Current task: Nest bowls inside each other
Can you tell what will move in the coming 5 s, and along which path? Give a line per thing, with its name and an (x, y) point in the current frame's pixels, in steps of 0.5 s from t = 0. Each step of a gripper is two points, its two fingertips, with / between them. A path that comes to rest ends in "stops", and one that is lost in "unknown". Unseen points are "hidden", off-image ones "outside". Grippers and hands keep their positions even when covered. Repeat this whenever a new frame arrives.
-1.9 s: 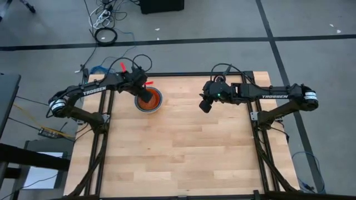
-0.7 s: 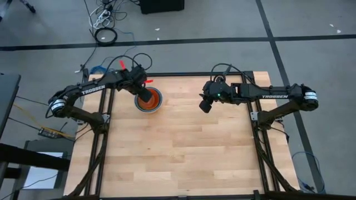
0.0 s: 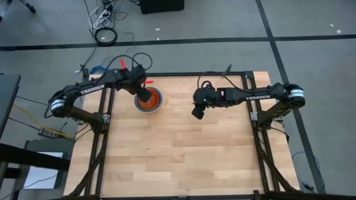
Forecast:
robot's left gripper: (140, 91)/(144, 94) (140, 93)/(144, 96) (141, 89)/(145, 92) (138, 94)/(142, 97) (141, 89)/(145, 92) (141, 91)/(145, 94) (136, 82)/(141, 85) (137, 89)/(141, 91) (143, 85)/(147, 88) (145, 85)/(148, 90) (139, 84)/(143, 89)
robot's right gripper: (193, 103)/(195, 99) (192, 103)/(194, 99) (192, 103)/(194, 99) (192, 103)/(194, 99) (192, 102)/(194, 98) (192, 102)/(194, 98) (191, 101)/(194, 97) (192, 101)/(194, 97) (189, 98)/(191, 94) (194, 108)/(194, 101) (230, 95)/(230, 88)

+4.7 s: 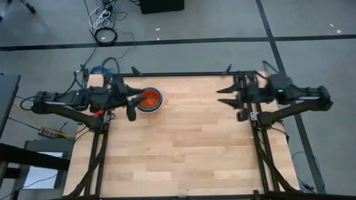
robot's left gripper: (145, 90)/(147, 95) (138, 85)/(142, 91) (127, 88)/(130, 93) (130, 94)/(132, 99) (134, 98)/(137, 103) (140, 111)/(141, 116) (141, 125)/(139, 131) (141, 109)/(142, 114) stops
robot's right gripper: (217, 100)/(216, 93) (230, 95)/(230, 89) (241, 101)/(240, 94) (236, 109)/(235, 103) (232, 114)/(231, 108) (225, 112)/(225, 107) (224, 110)/(224, 105) (224, 104)/(225, 100) (222, 109)/(223, 104) stops

